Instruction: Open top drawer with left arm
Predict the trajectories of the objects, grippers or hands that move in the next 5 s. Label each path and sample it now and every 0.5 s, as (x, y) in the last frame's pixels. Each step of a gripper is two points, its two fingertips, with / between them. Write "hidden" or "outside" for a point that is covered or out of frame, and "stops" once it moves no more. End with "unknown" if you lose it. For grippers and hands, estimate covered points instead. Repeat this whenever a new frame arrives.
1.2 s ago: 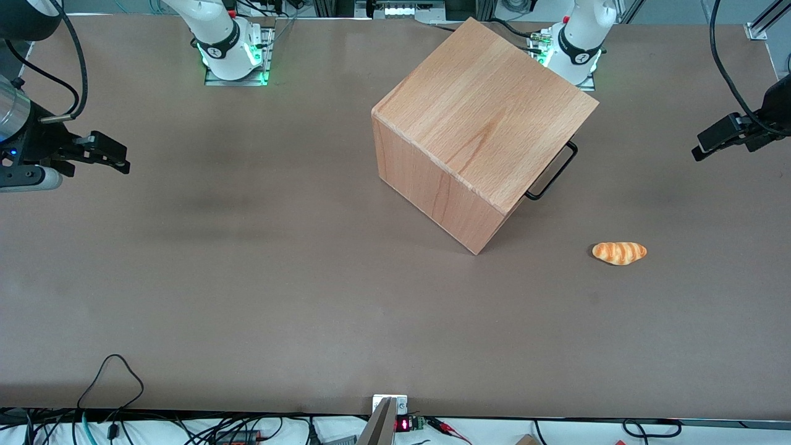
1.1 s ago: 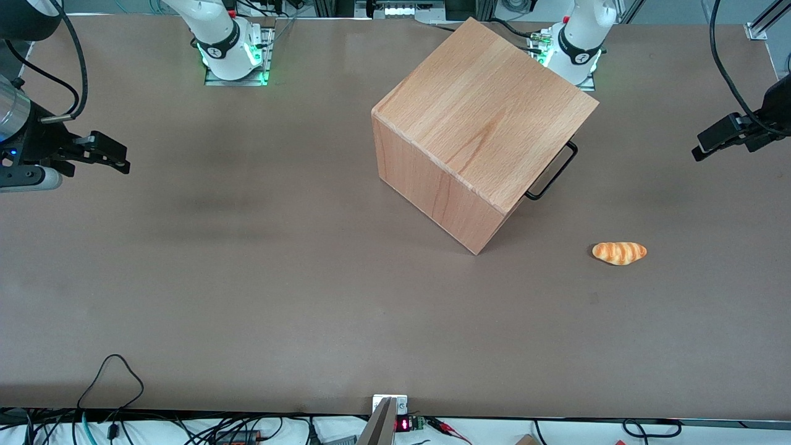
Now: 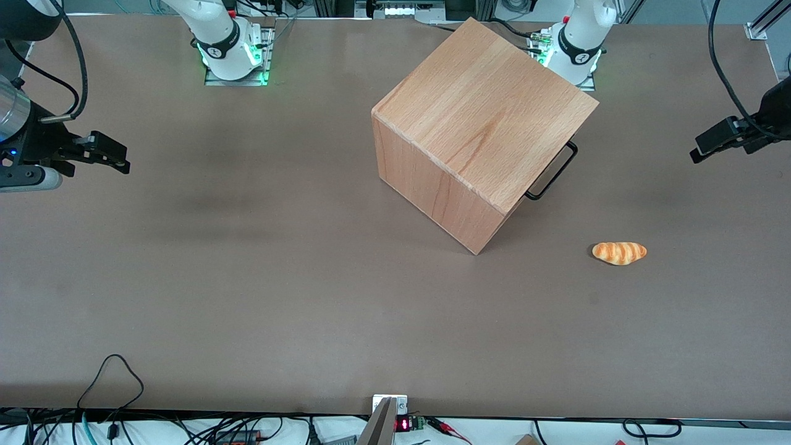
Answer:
wooden top drawer with black handle: (492, 140) (492, 140) (492, 140) (492, 140) (492, 140) (492, 140) (494, 142) (498, 145) (523, 162) (565, 192) (583, 206)
gripper: (694, 157)/(744, 149) (684, 155)/(732, 147) (627, 149)/(671, 158) (594, 161)/(631, 178) (572, 164)/(605, 183) (566, 167)/(598, 188) (557, 169)/(588, 190) (554, 175)/(583, 198) (578, 200)/(610, 220) (635, 226)/(671, 240) (663, 235)/(703, 249)

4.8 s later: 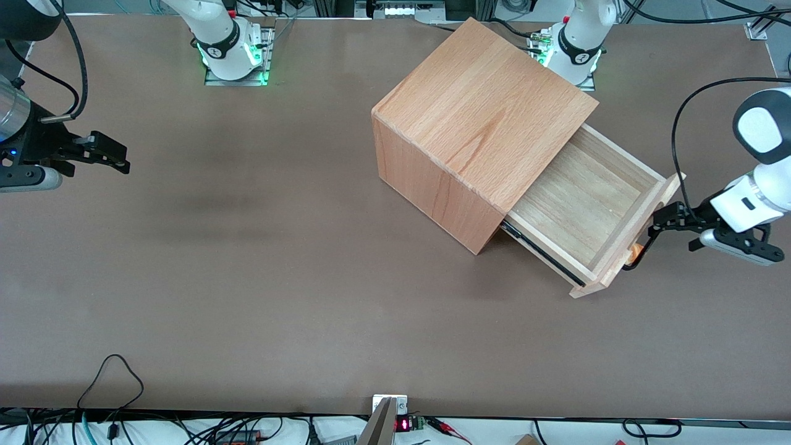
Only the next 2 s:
gripper: (652, 233)/(690, 246) (664, 225)/(705, 236) (674, 151)/(723, 153) stops

